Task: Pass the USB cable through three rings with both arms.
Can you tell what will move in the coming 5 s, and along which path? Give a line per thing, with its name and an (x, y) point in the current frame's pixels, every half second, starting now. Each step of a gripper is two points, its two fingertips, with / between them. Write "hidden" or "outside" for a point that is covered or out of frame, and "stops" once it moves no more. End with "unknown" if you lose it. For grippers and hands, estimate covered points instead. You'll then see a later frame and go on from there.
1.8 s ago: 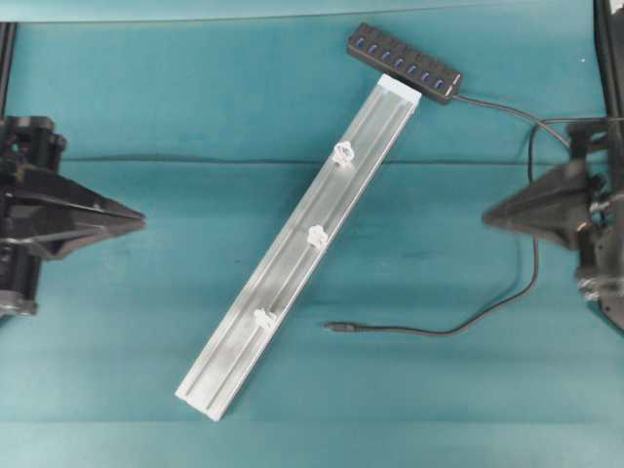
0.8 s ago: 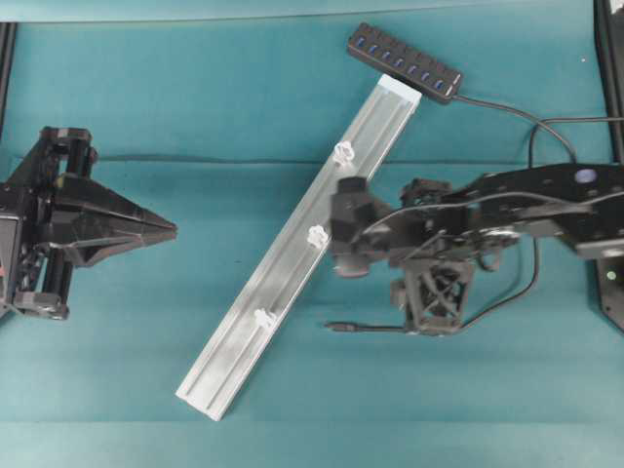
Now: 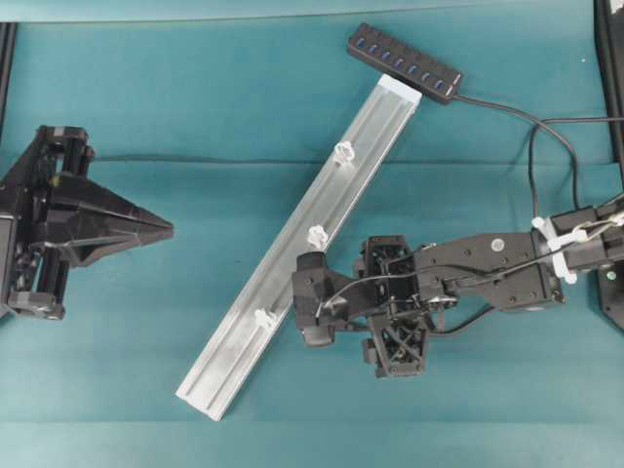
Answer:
black USB cable: (534, 222) (534, 222) (534, 222) (534, 222) (534, 222) (534, 222) (534, 222) (534, 222) (538, 217) (534, 198) (528, 170)
robot's left gripper: (163, 227)/(163, 227) (145, 221)/(145, 221) (147, 222)/(147, 222) (146, 222)/(146, 222) (145, 222)/(145, 222) (145, 223)/(145, 223) (144, 223)/(144, 223) (140, 219)/(140, 219) (141, 221)/(141, 221) (136, 217)/(136, 217) (128, 221)/(128, 221)
robot's right gripper: (369, 353)/(362, 298) (373, 352)/(372, 299) (368, 354)/(367, 301) (370, 353)/(369, 305) (377, 363)/(374, 315) (372, 359)/(370, 318) (372, 355)/(370, 318) (366, 339)/(366, 332) (373, 337)/(373, 330) (389, 284)/(388, 276) (420, 201)/(418, 193)

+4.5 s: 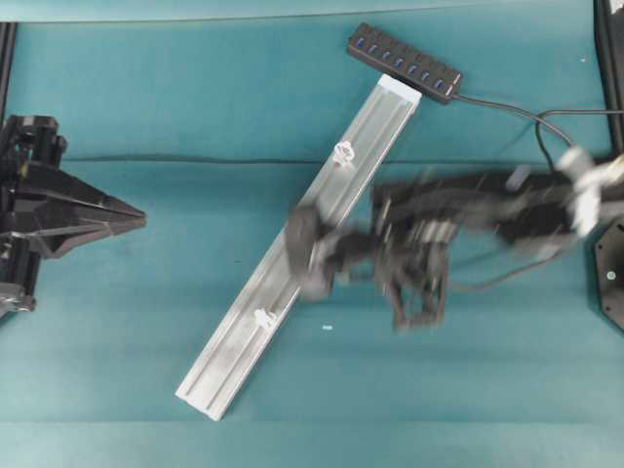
black USB cable: (534, 199) (529, 171) (531, 122) (535, 86) (533, 78) (528, 74) (522, 75) (517, 78) (513, 82) (507, 86) (500, 88)
robot's left gripper: (137, 217)/(137, 217) (128, 221)/(128, 221) (125, 218)/(125, 218) (105, 204)/(105, 204) (106, 197)/(106, 197) (99, 189)/(98, 193) (109, 193)/(109, 196) (135, 174)/(134, 183) (168, 158)/(173, 211) (192, 164)/(208, 210) (208, 164)/(224, 209)
robot's right gripper: (389, 290)/(388, 282) (420, 205)/(417, 197) (431, 119)/(428, 111) (433, 60)/(429, 52) (436, 43)/(432, 37) (418, 64)/(413, 58) (402, 90)/(397, 85) (386, 108)/(380, 103) (378, 120)/(373, 115) (368, 132)/(362, 128) (356, 140)/(350, 135)

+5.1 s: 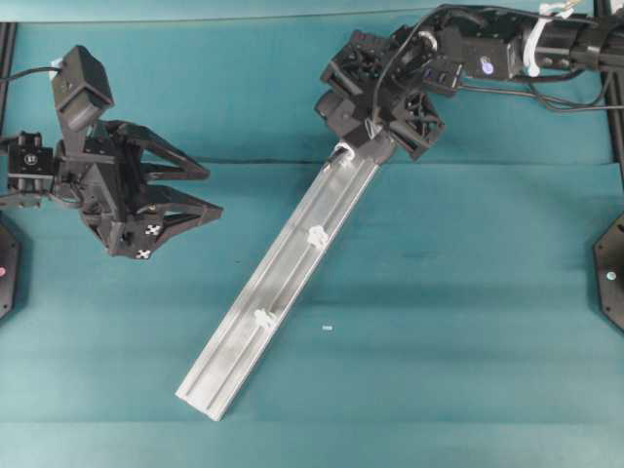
black USB cable: (499, 89) (497, 90) (497, 90) (497, 90) (497, 90) (497, 90) (497, 90) (494, 90) (489, 90) (486, 90) (483, 90)
robot's left gripper: (209, 164)/(225, 210) (227, 153)/(246, 194) (288, 146)/(315, 182) (320, 136)/(348, 172) (328, 142)/(354, 173) (340, 166)/(347, 175) (341, 168)/(346, 174) (343, 169)/(347, 174) (330, 182)/(332, 186) stops
robot's right gripper: (354, 141)/(349, 136) (350, 150)/(345, 145) (350, 150)/(344, 145) (349, 149)/(344, 144) (348, 148)/(343, 143) (347, 147)/(342, 142) (347, 150)/(342, 144) (360, 164)/(341, 141) (375, 161)/(353, 111) (378, 180)/(357, 128) (359, 179)/(337, 130)

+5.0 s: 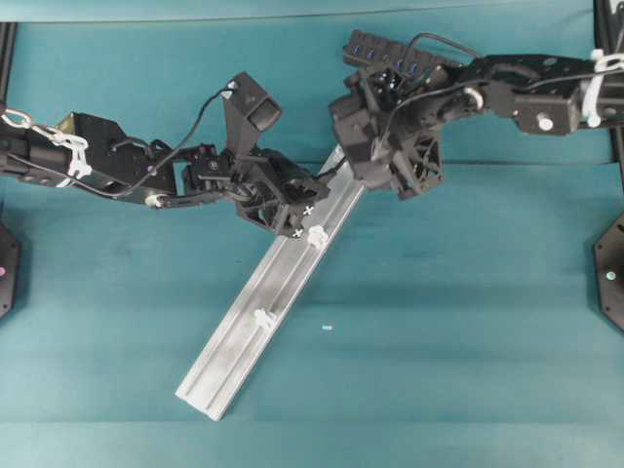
black USB cable: (483, 90) (483, 90) (483, 90) (483, 90) (479, 91) (474, 94) (472, 96) (472, 96) (471, 96) stops
robot's left gripper: (331, 184)/(334, 188) (328, 186)/(331, 189) (328, 186)/(331, 189) (312, 176)/(338, 202) (252, 179)/(282, 213) (203, 178)/(230, 211) (197, 177)/(223, 211) (197, 178)/(223, 212) (197, 178)/(223, 212) (198, 189)/(223, 223) (201, 215)/(221, 255)
robot's right gripper: (359, 179)/(337, 130) (345, 174)/(333, 151) (340, 168)/(336, 159) (339, 167)/(335, 159) (349, 175)/(343, 168) (349, 195)/(342, 189) (348, 199)/(341, 193) (348, 200)/(341, 194) (347, 204)/(340, 198) (341, 211)/(335, 205) (327, 222)/(321, 216)

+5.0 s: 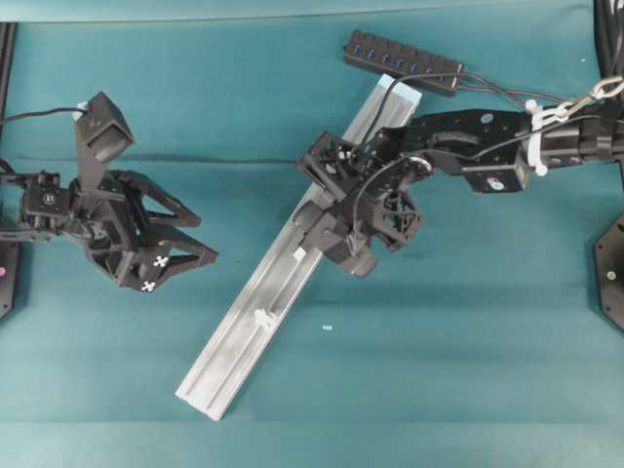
black USB cable: (468, 99) (466, 102) (466, 102) (466, 102) (466, 102) (466, 102) (466, 102) (466, 103) (463, 109) (458, 116) (458, 117)
robot's left gripper: (201, 215)/(221, 255) (204, 216)/(223, 256) (258, 225)/(277, 266) (297, 224)/(320, 262) (306, 229)/(327, 261) (316, 245)/(320, 251) (314, 246)/(318, 251) (314, 246)/(318, 252) (296, 252)/(300, 256) (285, 266)/(289, 269) (285, 266)/(289, 270)
robot's right gripper: (327, 223)/(321, 217) (325, 233)/(319, 227) (324, 232)/(317, 226) (324, 232)/(317, 226) (324, 232)/(317, 225) (324, 232)/(317, 226) (324, 232)/(316, 225) (344, 245)/(306, 200) (350, 238)/(322, 182) (332, 269)/(302, 218) (308, 276)/(279, 231)

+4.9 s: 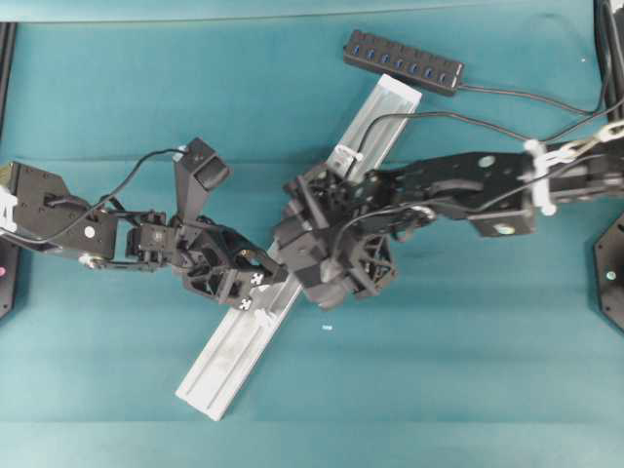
black USB cable: (458, 117) (458, 117) (458, 118) (458, 116) (458, 117) (458, 121) (457, 127) (452, 136) (448, 145) stops
robot's left gripper: (285, 266)/(289, 269) (285, 266)/(288, 270) (281, 267)/(284, 270) (262, 257)/(290, 287) (220, 253)/(242, 290) (177, 255)/(189, 297) (167, 256)/(179, 297) (167, 256)/(179, 298) (166, 257)/(178, 298) (172, 264)/(181, 307) (220, 294)/(230, 338)
robot's right gripper: (311, 276)/(281, 228) (301, 258)/(297, 252) (295, 256)/(291, 250) (298, 255)/(294, 249) (306, 252)/(301, 247) (304, 271)/(298, 267) (298, 271)/(292, 267) (287, 285)/(282, 281) (273, 309)/(268, 304) stops

